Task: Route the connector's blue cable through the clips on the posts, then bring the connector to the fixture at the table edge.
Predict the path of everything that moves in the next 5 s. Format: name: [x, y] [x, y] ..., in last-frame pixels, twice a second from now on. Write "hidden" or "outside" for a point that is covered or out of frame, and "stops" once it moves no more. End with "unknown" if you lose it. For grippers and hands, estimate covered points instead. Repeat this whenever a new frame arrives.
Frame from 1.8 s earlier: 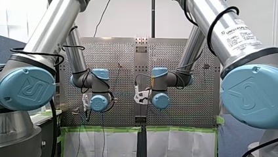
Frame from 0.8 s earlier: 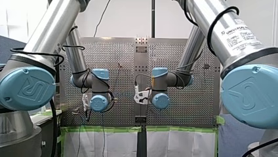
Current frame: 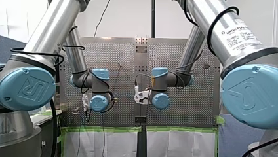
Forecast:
thin blue cable with connector: [103, 124] [103, 124] [103, 124] [103, 124] [103, 124] [103, 124] [102, 124] [102, 124] [101, 125] [101, 124] [103, 118]
robot's right gripper: [149, 93] [149, 93] [149, 93] [149, 93] [149, 93] [149, 93] [149, 93] [149, 93] [150, 97] [153, 104] [149, 93]

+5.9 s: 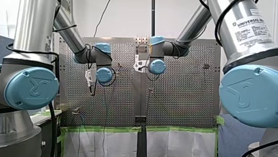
thin blue cable with connector: [106, 106] [103, 104] [100, 103] [97, 101] [101, 101] [102, 101] stops
robot's left gripper: [109, 73] [106, 64] [104, 67] [103, 65] [106, 66] [108, 64] [108, 65] [109, 66] stops
robot's right gripper: [148, 67] [149, 62] [150, 60] [149, 61] [152, 61] [153, 62] [154, 63] [154, 65] [154, 67] [155, 66] [158, 65]

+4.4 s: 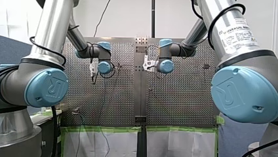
thin blue cable with connector: [105, 102] [104, 101] [105, 101] [104, 101] [104, 101] [106, 102] [108, 102] [112, 103] [115, 103] stops

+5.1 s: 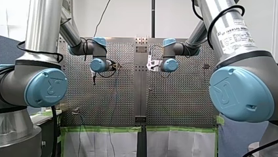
robot's left gripper: [114, 66] [114, 66] [114, 66] [117, 65] [125, 61] [129, 62] stops

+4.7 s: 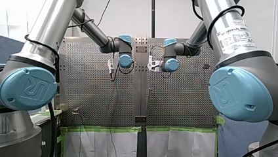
thin blue cable with connector: [115, 103] [115, 103] [115, 103] [113, 104] [110, 106] [107, 109] [107, 111] [111, 113] [113, 114] stops
robot's left gripper: [127, 64] [128, 64] [128, 64] [131, 69] [132, 74] [133, 80] [133, 81] [134, 86] [134, 89] stops
robot's right gripper: [158, 67] [158, 67] [158, 68] [158, 69] [161, 72] [163, 76] [166, 80] [169, 83] [171, 91] [173, 91] [177, 91]

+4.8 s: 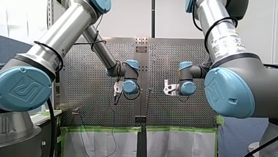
robot's left gripper: [135, 89] [137, 88] [139, 90] [141, 90] [142, 90] [144, 90] [142, 90] stops
robot's right gripper: [176, 91] [178, 91] [180, 91] [182, 91] [183, 91] [183, 91] [183, 92] [183, 90] stops

